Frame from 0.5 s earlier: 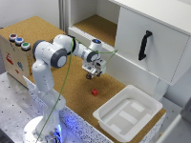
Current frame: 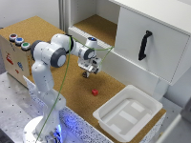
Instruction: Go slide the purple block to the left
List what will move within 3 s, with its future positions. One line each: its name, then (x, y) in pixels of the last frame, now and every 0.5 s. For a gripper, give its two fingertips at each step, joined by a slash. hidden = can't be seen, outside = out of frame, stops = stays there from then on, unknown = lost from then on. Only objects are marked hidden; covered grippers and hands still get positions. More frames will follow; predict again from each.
purple block: (85, 75) (81, 73) (76, 71) (74, 70) stops
gripper: (89, 72)/(89, 72) (85, 70)/(85, 70) (80, 68)/(80, 68) (78, 67)/(78, 67) (83, 68)/(83, 68) (87, 69)/(87, 69) (93, 74)/(89, 71)

